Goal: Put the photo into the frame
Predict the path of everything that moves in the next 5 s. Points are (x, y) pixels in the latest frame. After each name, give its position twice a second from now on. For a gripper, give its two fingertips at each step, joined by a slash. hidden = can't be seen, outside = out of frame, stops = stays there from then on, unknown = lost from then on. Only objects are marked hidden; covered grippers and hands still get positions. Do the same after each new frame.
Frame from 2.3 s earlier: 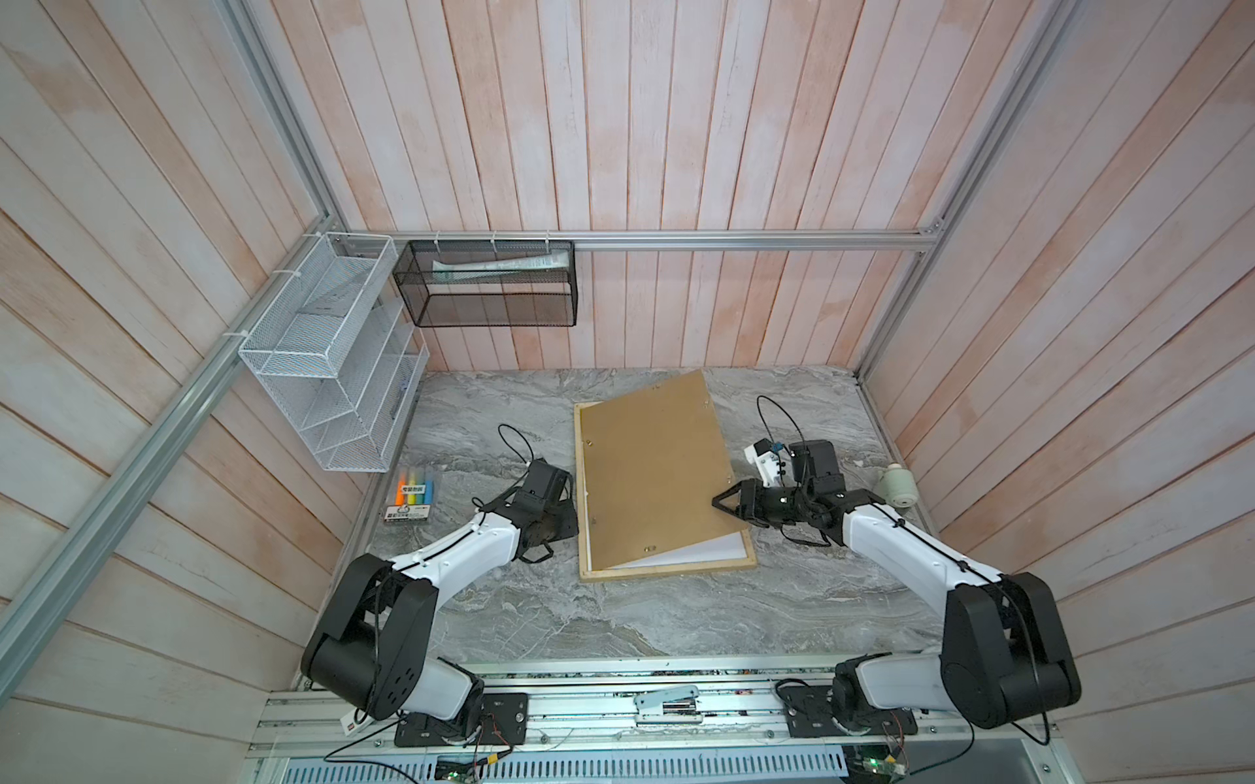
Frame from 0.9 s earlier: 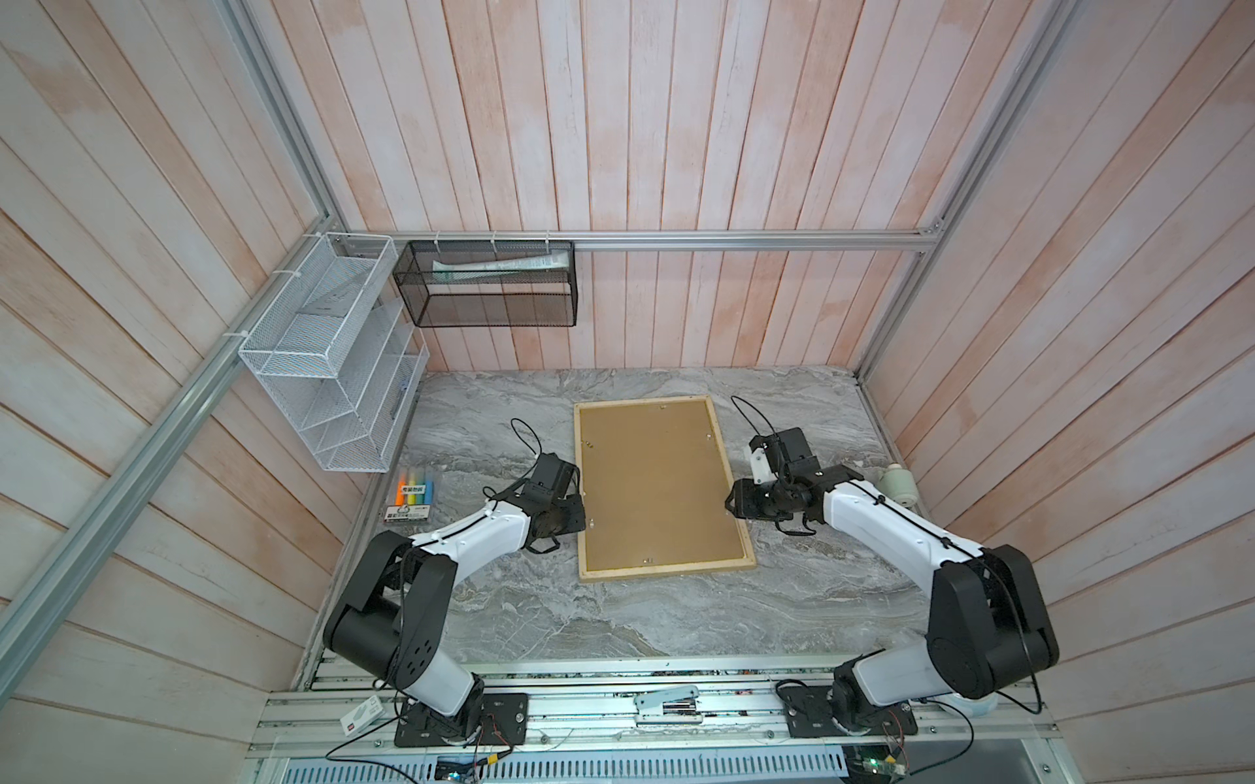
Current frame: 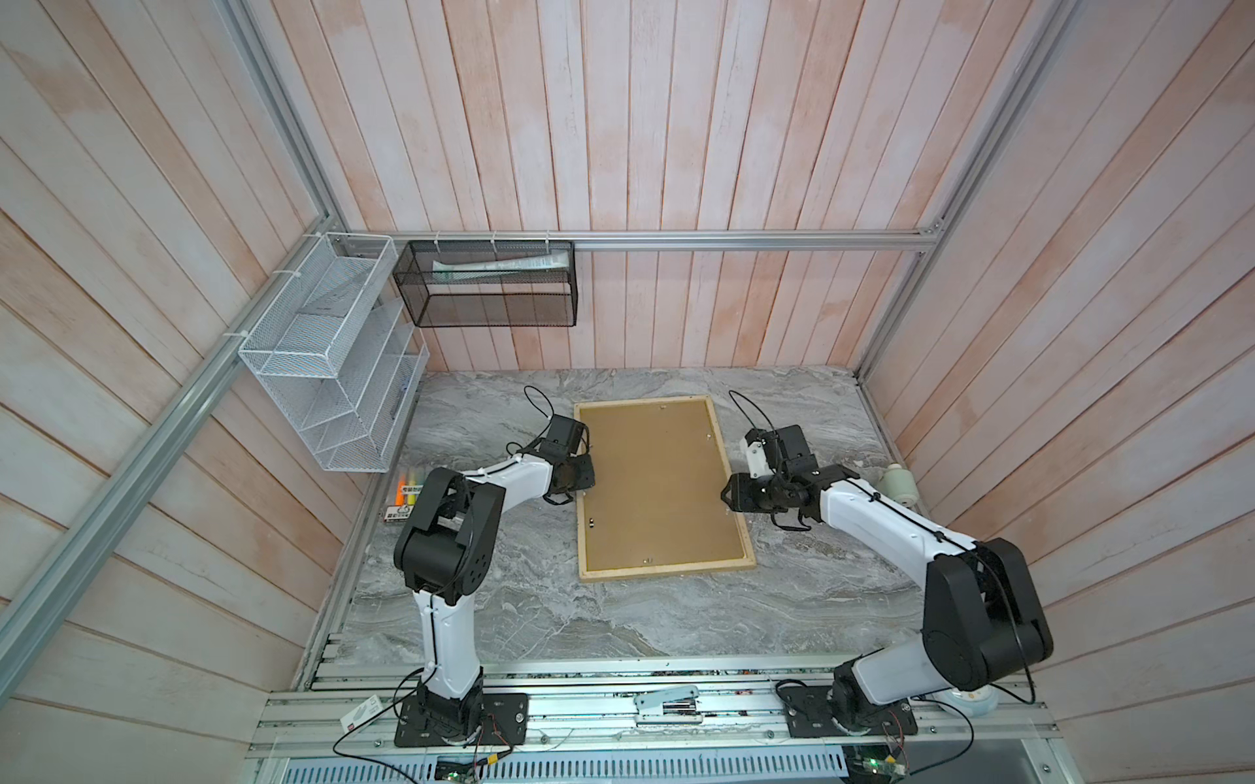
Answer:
wooden picture frame: (655, 482) (655, 482) (649, 492) (647, 500) (649, 514) stops
brown backing board: (655, 482) (655, 482) (649, 492) (647, 500) (649, 514) stops
robot's left gripper: (573, 478)/(588, 475) (578, 477)/(584, 475) (573, 487)/(579, 486) (569, 497)/(576, 496) (568, 513)/(574, 512) stops
robot's right gripper: (723, 496)/(741, 497) (724, 497)/(743, 499) (720, 495)/(737, 497) (714, 490)/(731, 493) (683, 486)/(696, 489) (616, 476)/(623, 478) (590, 475)/(595, 476) (582, 481)/(584, 482) (577, 480)/(578, 481) stops

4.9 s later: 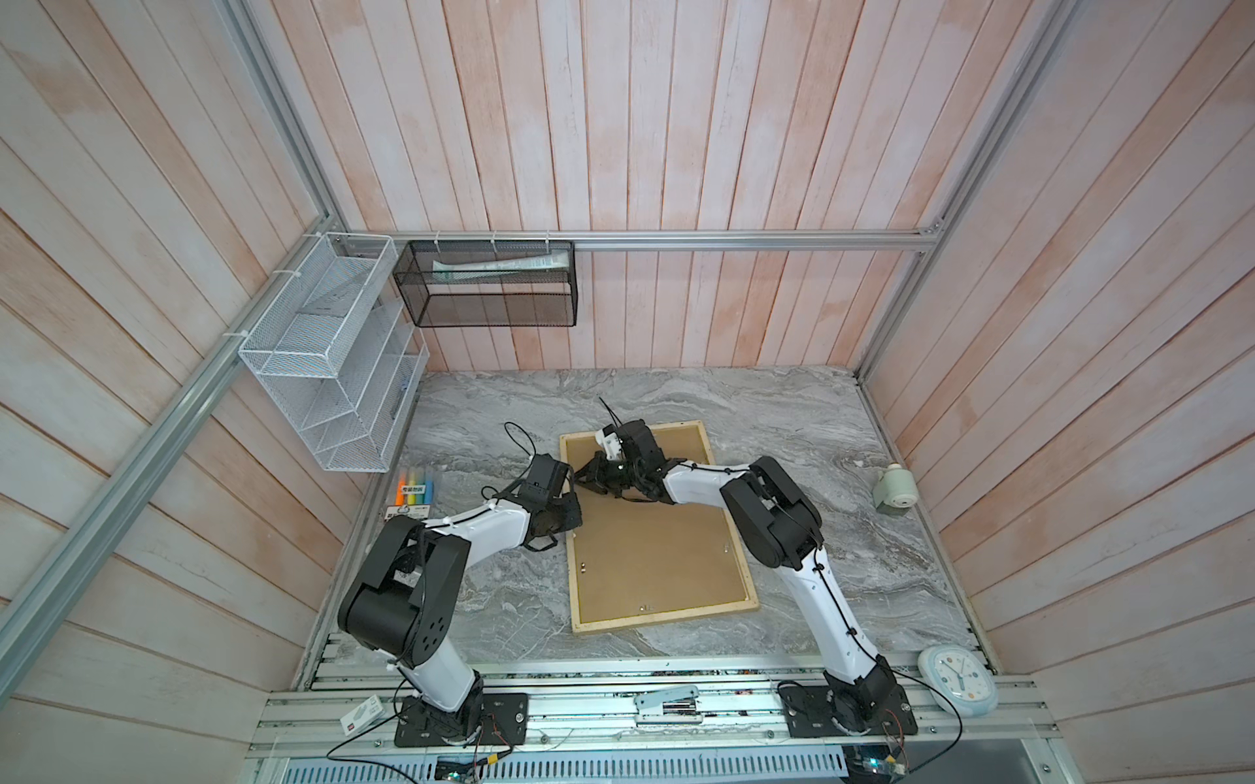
wooden picture frame: (647, 517) (651, 521) (651, 520) (651, 514) (647, 494) stops
brown backing board: (647, 517) (651, 521) (651, 520) (651, 514) (647, 494) stops
robot's left gripper: (568, 516)/(574, 515) (571, 518)/(577, 516) (571, 517)/(577, 516) (570, 509)/(576, 508) (569, 487)/(575, 485) (563, 486)/(578, 481) (559, 523)/(577, 517) (562, 564)/(582, 558) (564, 567)/(578, 564) (567, 560)/(575, 558) (569, 558)/(575, 556)
robot's right gripper: (569, 480)/(570, 481) (575, 481)/(579, 483) (595, 459)/(606, 462) (617, 480)/(629, 481) (628, 480)/(640, 481) (640, 492)/(652, 493) (649, 513)/(660, 513) (650, 516)/(661, 516) (629, 521)/(641, 521) (597, 525)/(608, 527) (585, 529)/(595, 533)

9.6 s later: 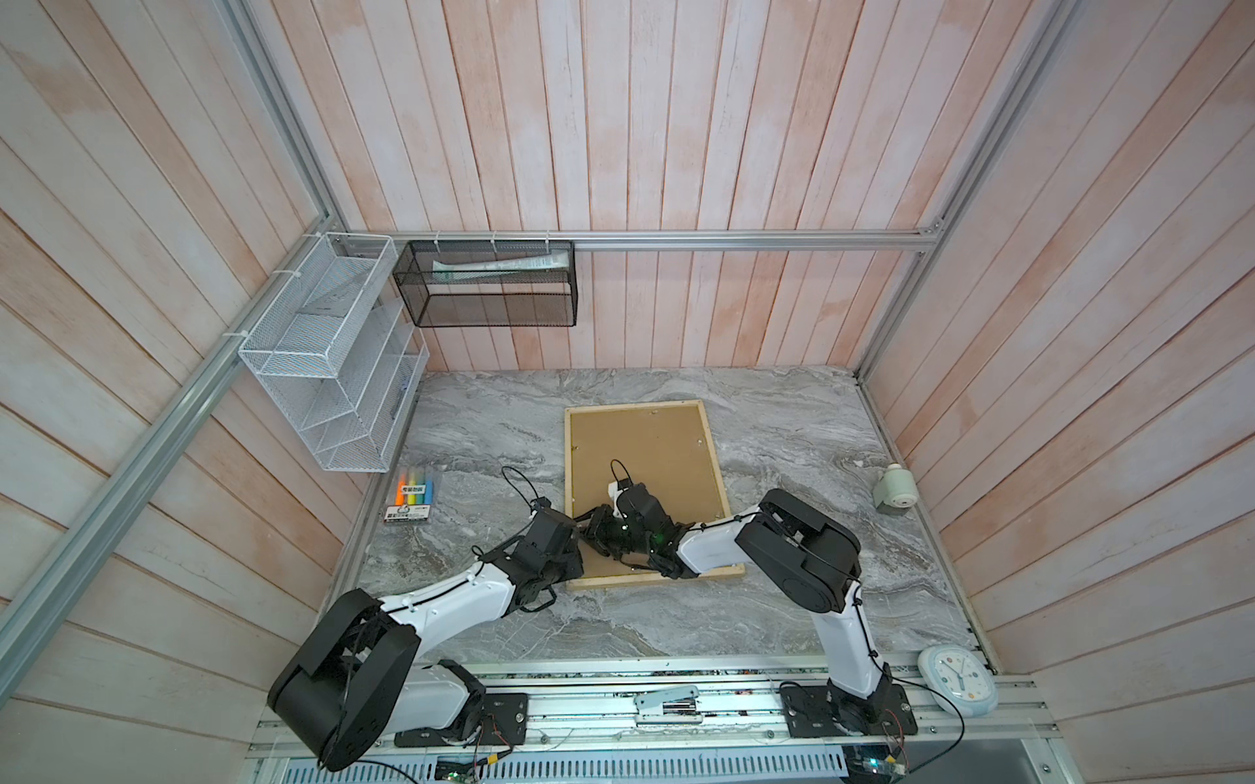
wooden picture frame: (643, 486) (642, 488) (642, 489) (641, 490) (641, 490) (641, 490) (641, 489) (642, 487) (648, 484) (665, 482) (675, 487)
brown backing board: (643, 486) (642, 488) (642, 489) (641, 490) (641, 490) (641, 490) (641, 489) (642, 487) (648, 484) (665, 482) (675, 487)
robot's left gripper: (568, 559)/(574, 557) (568, 560)/(574, 558) (567, 560)/(573, 559) (560, 556)/(576, 552) (563, 568)/(584, 561) (577, 590)/(599, 582) (581, 589)/(603, 581) (581, 588)/(604, 580) (581, 581)/(604, 572) (573, 555)/(596, 546) (558, 517)/(581, 509)
robot's right gripper: (570, 523)/(578, 531) (581, 508)/(588, 516) (596, 503)/(605, 509) (649, 454)/(661, 459) (714, 451)/(728, 454) (708, 460)/(719, 461) (708, 465)/(718, 466) (710, 466)/(718, 467) (716, 467)/(723, 468) (737, 476)/(743, 478) (750, 501)/(760, 504)

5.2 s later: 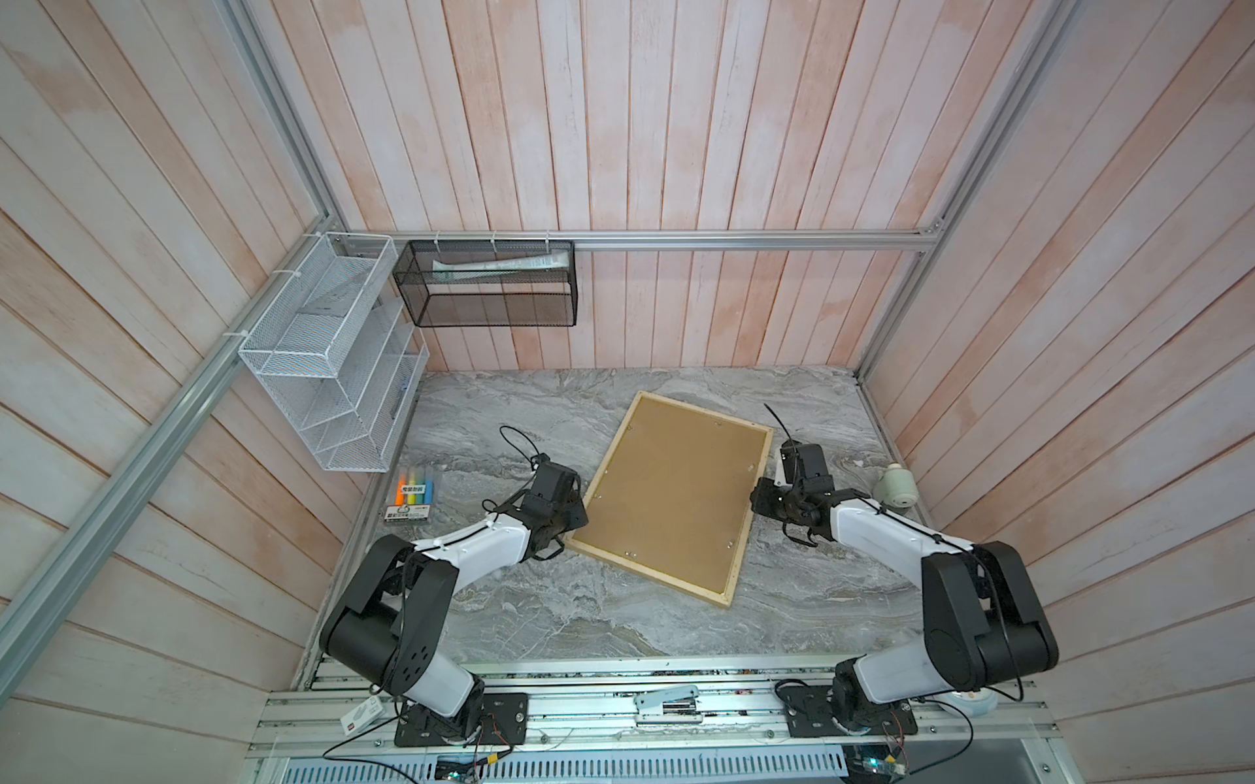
robot's left gripper: (558, 513)/(581, 506) (552, 546)/(575, 538) (563, 561)/(586, 554) (570, 557)/(592, 549) (573, 550)/(594, 543) (566, 537)/(587, 530) (566, 523)/(588, 516) (561, 521)/(583, 514) (577, 545)/(600, 537) (597, 560)/(620, 553) (607, 552)/(627, 546)
robot's right gripper: (752, 496)/(764, 500) (732, 489)/(743, 492) (704, 510)/(712, 511) (688, 532)/(696, 532) (676, 547)/(683, 545) (657, 565)/(662, 563) (638, 561)/(642, 559) (622, 554)/(624, 552) (638, 509)/(642, 507) stops

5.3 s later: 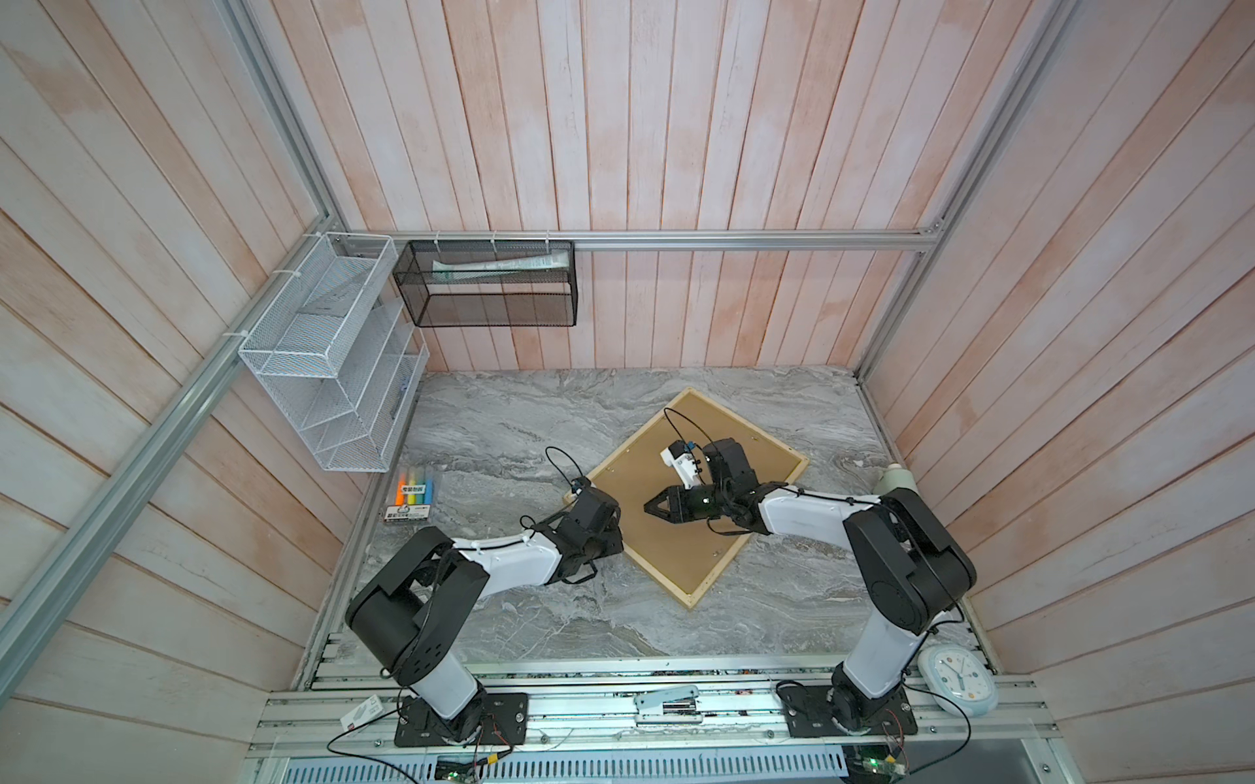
robot's left gripper: (602, 537)/(619, 532) (602, 500)/(612, 498) (577, 483)/(594, 480) (585, 511)/(604, 508) (594, 530)/(613, 527) (596, 534)/(607, 533) (595, 533)/(603, 532) (585, 533)/(591, 532) stops
robot's right gripper: (645, 508)/(650, 507) (650, 505)/(655, 505) (656, 504)/(662, 503) (656, 504)/(662, 503) (655, 506)/(661, 505) (654, 506)/(659, 506) (645, 507)/(650, 508) (619, 494)/(624, 496) (598, 485)/(604, 487) (593, 483)/(600, 485) (588, 482)/(594, 484)

